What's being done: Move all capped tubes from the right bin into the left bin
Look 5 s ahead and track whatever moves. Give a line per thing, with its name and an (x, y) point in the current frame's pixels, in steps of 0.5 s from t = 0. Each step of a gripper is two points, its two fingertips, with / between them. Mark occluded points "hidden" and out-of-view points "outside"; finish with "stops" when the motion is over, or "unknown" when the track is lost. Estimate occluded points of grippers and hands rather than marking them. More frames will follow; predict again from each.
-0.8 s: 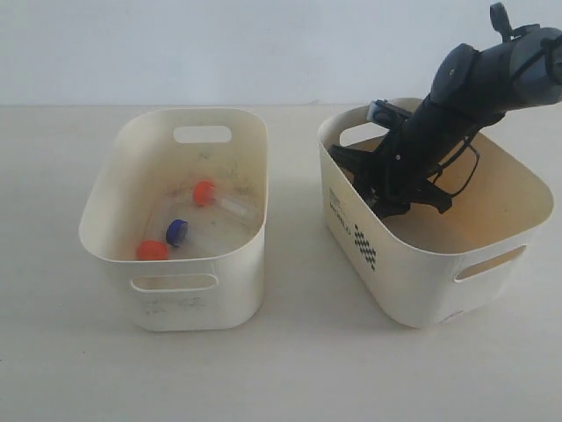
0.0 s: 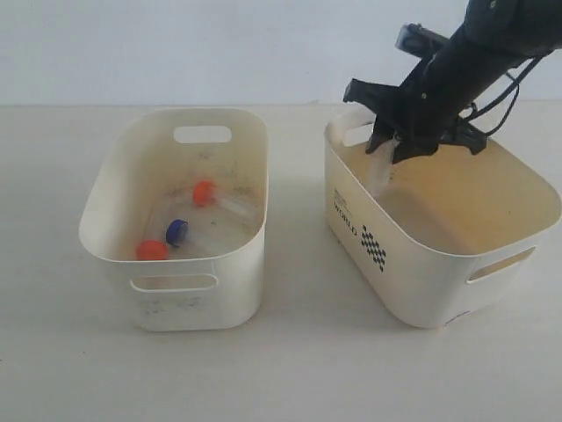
clear tube with blue cap: (382, 163) (294, 127) (220, 116) (206, 202) (198, 242) (194, 245) stops
clear tube with blue cap: (198, 239) (198, 239) (198, 239) (195, 253) (177, 273) (167, 280) stops
robot's right gripper: (367, 147)/(390, 157) (371, 20)/(400, 28) (183, 76)/(217, 79) (155, 142)/(247, 141) (198, 103)/(251, 101) (319, 122)/(323, 121) (382, 351)/(385, 350) (377, 300)/(380, 299) (402, 258)/(404, 258) (560, 254)/outside outside

